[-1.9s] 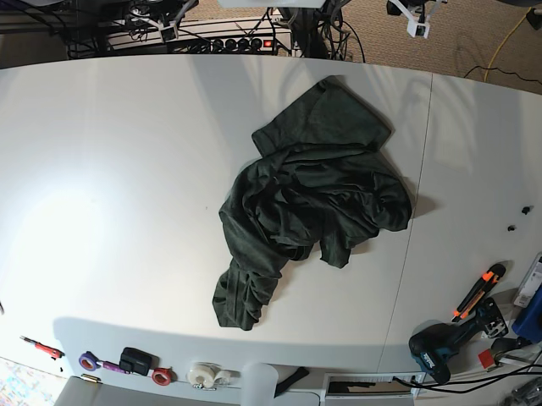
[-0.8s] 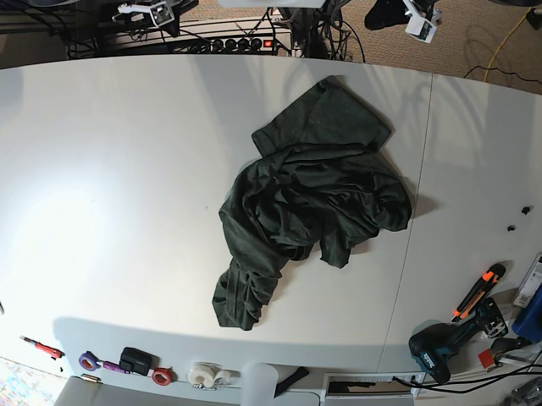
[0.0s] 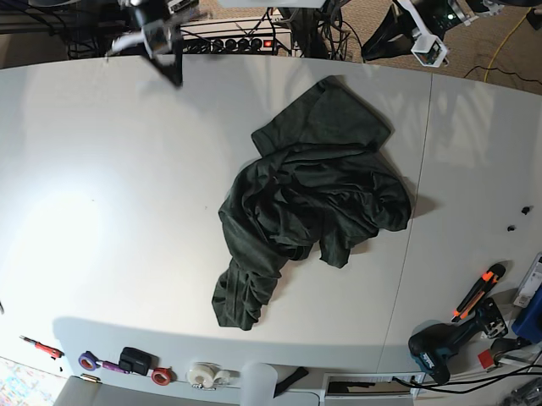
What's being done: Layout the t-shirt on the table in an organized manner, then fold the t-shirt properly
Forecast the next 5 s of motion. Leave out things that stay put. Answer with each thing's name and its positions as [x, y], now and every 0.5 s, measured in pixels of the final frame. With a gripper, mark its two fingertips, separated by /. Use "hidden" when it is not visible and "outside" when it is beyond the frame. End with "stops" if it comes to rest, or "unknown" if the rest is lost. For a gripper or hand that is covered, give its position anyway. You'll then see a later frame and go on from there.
dark green t-shirt: [310, 196] [310, 196] [310, 196] [310, 196] [310, 196] [310, 196] [301, 193] [290, 189] [271, 181] [261, 176] [262, 177]
robot's left gripper: [367, 59]/[367, 59] [364, 73]/[363, 73] [364, 122]/[364, 122] [359, 138]/[358, 138] [387, 169]/[366, 153] [386, 161]/[365, 144] [384, 162]/[363, 146] [384, 162]/[363, 146] [384, 162]/[363, 146] [388, 168]/[366, 153] [346, 217]/[328, 203]
robot's right gripper: [180, 78]/[180, 78] [180, 98]/[179, 98] [176, 147]/[175, 148] [191, 184]/[184, 186] [210, 222]/[184, 227] [251, 249]/[229, 254] [243, 257]/[242, 257] [200, 254]/[199, 254] [132, 179]/[130, 180] [139, 200]/[118, 203] [177, 185]/[157, 188]

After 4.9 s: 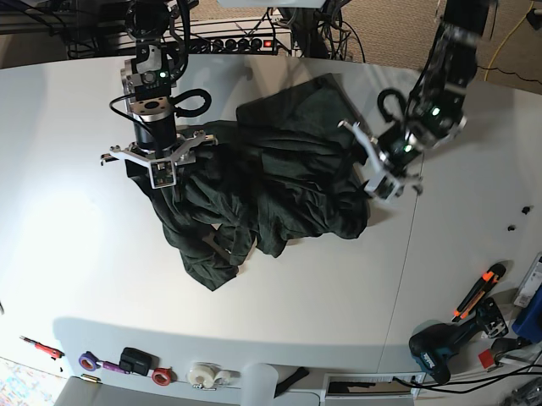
dark green t-shirt: [261, 176] [266, 180] [271, 184] [275, 186] [278, 187] [281, 188] [279, 188] [279, 188] [282, 195] [292, 221] [300, 236]
robot's left gripper: [357, 203]/[339, 189] [304, 247]/[289, 232] [307, 254]/[305, 253] [373, 293]/[372, 293] [393, 300]/[393, 300] [391, 295]/[391, 295] [392, 284]/[391, 284] [393, 289]/[392, 289] [393, 289]/[392, 289] [407, 307]/[406, 307] [463, 370]/[462, 370]
robot's right gripper: [178, 192]/[157, 195] [179, 154]/[161, 157] [179, 155]/[161, 158] [180, 157]/[162, 160] [181, 172]/[159, 176] [166, 212]/[140, 215] [242, 203]/[218, 214] [274, 165]/[252, 182] [282, 193]/[265, 206] [251, 256]/[249, 257] [240, 349]/[238, 349]

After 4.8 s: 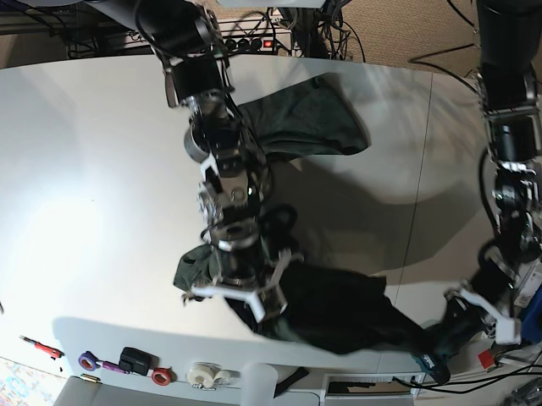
dark green t-shirt: [298, 237] [303, 234] [309, 231] [322, 252] [330, 269] [316, 242] [304, 218] [302, 215] [300, 211] stops
robot's left gripper: [440, 352]/[439, 352] [475, 370]/[475, 370] [478, 374]/[477, 374] outside outside [436, 379]/[435, 379] [311, 324]/[309, 323] [336, 328]/[330, 325] [373, 328]/[361, 324] [368, 307]/[356, 303] [368, 307]/[356, 302]
robot's right gripper: [251, 319]/[249, 320] [247, 337]/[245, 337] [298, 292]/[296, 293] [267, 381]/[265, 381] [255, 399]/[253, 399] [262, 285]/[260, 285] [271, 191]/[269, 192] [277, 162]/[258, 169] [265, 222]/[242, 228] [283, 253]/[262, 258] [322, 244]/[303, 253]

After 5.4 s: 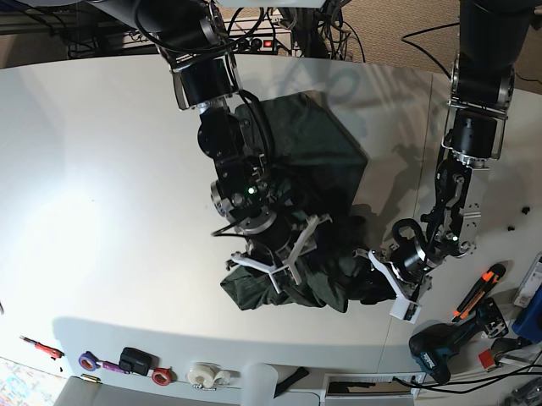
dark green t-shirt: [300, 210] [300, 210] [300, 210] [289, 214] [278, 219] [268, 223] [256, 220] stops
robot's left gripper: [366, 307]/[354, 302] [363, 306]/[351, 302] [364, 308]/[352, 303] [365, 307]/[353, 302] [365, 296]/[353, 291] [363, 289]/[351, 284] [363, 289]/[351, 284] [358, 284]/[347, 277] [358, 280]/[347, 274] stops
robot's right gripper: [312, 263]/[292, 271] [319, 256]/[301, 265] [318, 257]/[316, 258] [286, 305]/[286, 305] [213, 331]/[212, 332] [110, 316]/[110, 316] [79, 299]/[79, 299] [88, 292]/[86, 291] [94, 295]/[81, 292] [156, 229]/[143, 233] [199, 202]/[178, 212]

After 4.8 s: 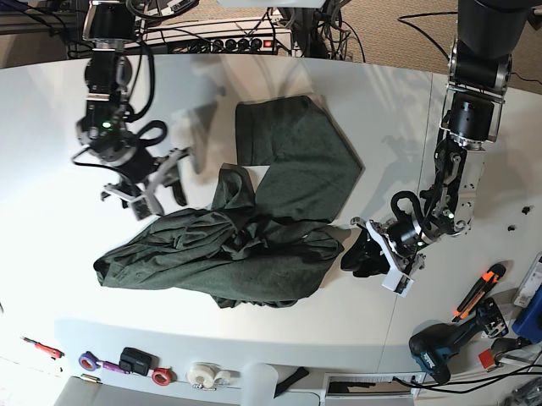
robot's right gripper: [186, 196]/[166, 205] [195, 216]/[175, 225] [212, 221]/[210, 222] [186, 200]/[184, 201] [167, 149]/[165, 150] [188, 247]/[186, 248] [215, 267]/[200, 270] [200, 245]/[179, 250] [168, 216]/[149, 220] [179, 223]/[159, 227] [179, 226]/[157, 231]

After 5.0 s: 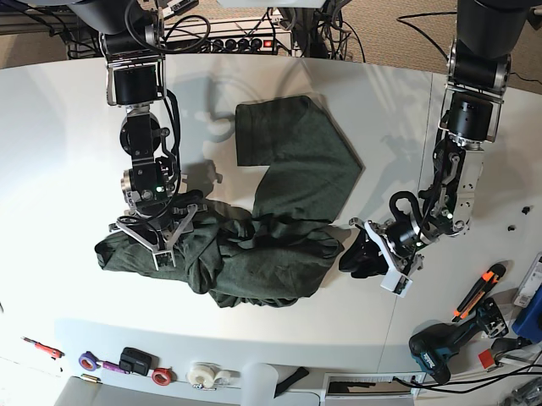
dark green t-shirt: [252, 220] [244, 217] [243, 213] [243, 210] [243, 207] [247, 202] [256, 193] [265, 184] [270, 179] stops
robot's left gripper: [356, 280]/[345, 274] [356, 280]/[345, 274] [340, 275]/[329, 268] [243, 273]/[234, 261] [252, 258]/[248, 254] [275, 262]/[271, 259] [279, 265]/[276, 261] stops
robot's right gripper: [179, 226]/[157, 231] [158, 214]/[155, 215] [159, 185]/[156, 186] [161, 178]/[158, 179] [163, 177]/[160, 178] [184, 189]/[180, 190] [207, 119]/[204, 121] [238, 80]/[236, 83] [243, 73]/[242, 76] [242, 77]/[236, 88] [260, 161]/[239, 183]

